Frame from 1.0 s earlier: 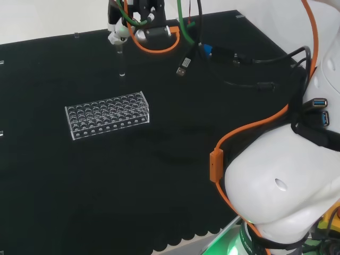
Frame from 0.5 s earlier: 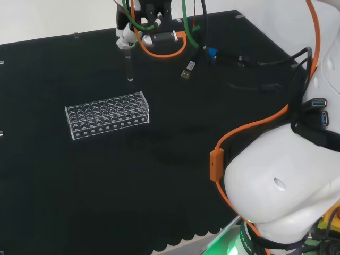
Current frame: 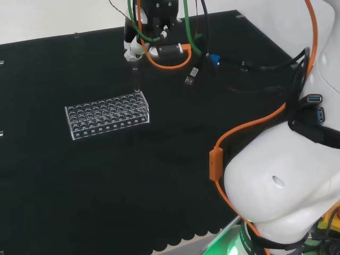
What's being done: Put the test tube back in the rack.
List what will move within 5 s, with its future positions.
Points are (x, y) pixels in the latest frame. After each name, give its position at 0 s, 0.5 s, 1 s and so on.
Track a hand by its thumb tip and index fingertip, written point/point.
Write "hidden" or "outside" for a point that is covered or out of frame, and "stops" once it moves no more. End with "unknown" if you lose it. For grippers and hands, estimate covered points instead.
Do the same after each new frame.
clear test tube: (135, 72) (137, 79) (137, 81) (137, 83) (138, 87) (140, 87) (141, 86) (141, 87) (140, 89) stops
black and white robot hand: (131, 56)/(130, 48) (132, 63)/(131, 55) (133, 65)/(132, 57) (133, 67)/(132, 59) (134, 72)/(133, 64) (136, 72)/(135, 64) (138, 70)/(137, 63) (137, 72)/(136, 65) (136, 75)/(135, 67) stops

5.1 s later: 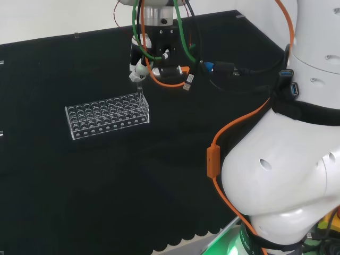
clear test tube: (140, 91) (141, 94) (141, 97) (139, 98) (139, 98) (140, 99) (140, 101) (139, 102) (138, 103) (137, 104) (134, 105)
black and white robot hand: (135, 78)/(135, 70) (138, 81)/(137, 73) (138, 83)/(137, 76) (135, 85)/(134, 78) (135, 85)/(134, 78) (136, 87)/(135, 80) (136, 89)/(135, 82) (135, 90)/(134, 83) (134, 91)/(134, 84) (133, 93)/(133, 86) (131, 94)/(125, 83)

